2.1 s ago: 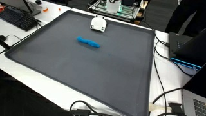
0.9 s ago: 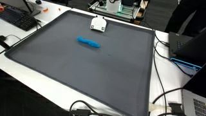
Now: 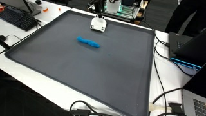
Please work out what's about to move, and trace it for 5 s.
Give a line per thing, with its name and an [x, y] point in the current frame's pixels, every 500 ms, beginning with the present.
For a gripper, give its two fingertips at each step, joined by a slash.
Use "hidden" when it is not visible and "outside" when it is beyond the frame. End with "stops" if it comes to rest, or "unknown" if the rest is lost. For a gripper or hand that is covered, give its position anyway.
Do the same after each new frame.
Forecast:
gripper: [103, 12]/[101, 18] [102, 16]/[100, 22] [100, 19]/[98, 25] [100, 22]/[98, 27] [99, 25]/[98, 26] [98, 26]/[98, 26] [97, 24]/[97, 24] [98, 19]/[98, 19] [100, 19]/[100, 19] [100, 23]/[100, 23] [100, 23]/[100, 23]

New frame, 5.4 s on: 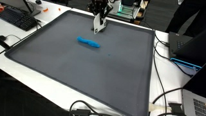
white dough cutter: [99, 23] [98, 30] [96, 37] [94, 41] [93, 42] [93, 43] [92, 44] [92, 44] [94, 42] [98, 42] [96, 39]
gripper: [101, 24]/[101, 24] [101, 30]/[101, 30] [96, 36]/[97, 36] [95, 40]/[95, 40] [94, 41]/[95, 42] [94, 42]/[95, 43] [94, 43]/[95, 43] [95, 43]/[95, 43] [96, 41]/[96, 41] [100, 40]/[100, 40] [99, 39]/[100, 39]

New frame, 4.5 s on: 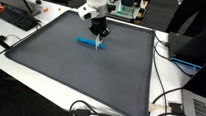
white dough cutter: [98, 42] [96, 39] [93, 38] [91, 38] [91, 39] [91, 40] [91, 41] [91, 41] [92, 41] [93, 40] [92, 37]
gripper: [100, 40]/[100, 40] [99, 39]/[99, 39] [94, 36]/[94, 37] [92, 37]/[93, 37] [92, 38]/[93, 38] [92, 39]/[93, 39] [92, 40]/[93, 40] [93, 40]/[93, 40] [95, 39]/[95, 39] [95, 39]/[96, 39] [93, 36]/[94, 36]

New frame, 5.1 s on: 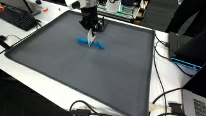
white dough cutter: [91, 36] [89, 36] [87, 37] [87, 38] [87, 39] [88, 40] [88, 40] [88, 39] [89, 38] [88, 35] [86, 35]
gripper: [93, 36]/[93, 36] [88, 35]/[89, 35] [88, 36]/[89, 36] [89, 37]/[89, 37] [89, 38]/[89, 38] [89, 38]/[90, 38] [89, 38]/[90, 39] [90, 37]/[91, 38] [91, 36]/[92, 36] [90, 35]/[90, 35] [86, 32]/[86, 32]

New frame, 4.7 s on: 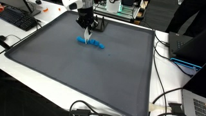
white dough cutter: [88, 34] [85, 35] [83, 35] [81, 36] [80, 38] [80, 40] [81, 39] [82, 37] [82, 31] [82, 24] [87, 17]
gripper: [89, 34]/[89, 34] [84, 32]/[85, 32] [83, 33]/[83, 33] [82, 36]/[83, 36] [82, 37]/[82, 38] [82, 38]/[83, 38] [83, 38]/[83, 38] [84, 36]/[85, 37] [83, 33]/[84, 33] [83, 25]/[83, 25] [88, 19]/[88, 19]

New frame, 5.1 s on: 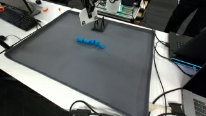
white dough cutter: [89, 16] [94, 13] [97, 15] [98, 18] [98, 19] [98, 21] [98, 22] [98, 23] stops
gripper: [90, 17]/[90, 18] [95, 15]/[95, 15] [98, 17]/[98, 17] [99, 20]/[99, 20] [100, 22]/[100, 22] [99, 23]/[99, 23] [98, 23]/[98, 24] [98, 24]/[98, 25] stops

